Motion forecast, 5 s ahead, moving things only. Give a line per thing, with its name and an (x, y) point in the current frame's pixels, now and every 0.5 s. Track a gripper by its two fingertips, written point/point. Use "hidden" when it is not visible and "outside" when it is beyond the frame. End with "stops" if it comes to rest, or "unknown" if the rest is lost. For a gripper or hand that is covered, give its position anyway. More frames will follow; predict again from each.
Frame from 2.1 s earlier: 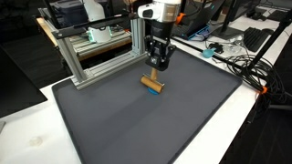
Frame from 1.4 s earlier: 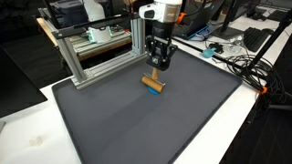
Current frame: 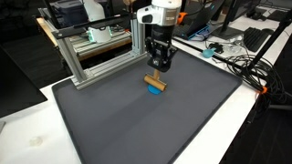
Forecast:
wooden dough roller: (156, 80) (155, 81) (154, 82) (150, 87) (147, 90) (148, 88) (156, 82) (156, 81) (156, 82) (155, 82) (153, 84)
gripper: (154, 63)/(162, 67) (153, 64)/(161, 68) (152, 65)/(160, 69) (148, 70)/(156, 74) (147, 71)/(154, 76) (146, 70)/(153, 75) (154, 62)/(162, 66) (155, 62)/(162, 67) (154, 63)/(161, 68) (154, 64)/(160, 69) (152, 65)/(159, 69)

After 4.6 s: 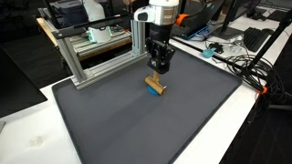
wooden dough roller: (155, 82) (153, 84) (151, 85) (152, 84) (154, 83) (158, 80) (157, 81) (154, 83) (151, 86) (148, 88) (144, 88)
gripper: (153, 64)/(160, 69) (152, 65)/(158, 70) (150, 66)/(157, 71) (153, 65)/(160, 69) (154, 64)/(162, 68) (158, 61)/(166, 65) (158, 62)/(166, 65) (156, 63)/(164, 67) (153, 65)/(160, 69) (147, 69)/(154, 74) (144, 70)/(151, 75)

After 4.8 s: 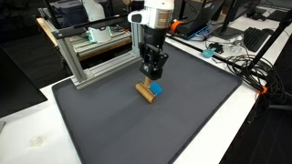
wooden dough roller: (146, 89) (141, 85) (137, 60) (134, 47) (129, 41) (127, 40) (133, 38) (135, 36) (132, 37) (127, 38) (125, 37)
gripper: (146, 69)/(153, 74) (138, 64)/(146, 68) (131, 37)/(141, 38) (130, 25)/(139, 26) (125, 18)/(134, 18) (123, 22)/(130, 20) (127, 19)/(134, 17) (130, 16)/(138, 15) (127, 17)/(135, 16) (122, 18)/(130, 17) (120, 17)/(128, 16)

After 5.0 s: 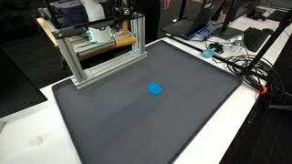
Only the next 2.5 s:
gripper: (120, 17)/(128, 16) (119, 16)/(127, 15) (117, 16)/(126, 15) (112, 15)/(128, 13) (112, 11)/(128, 9) (115, 2)/outside

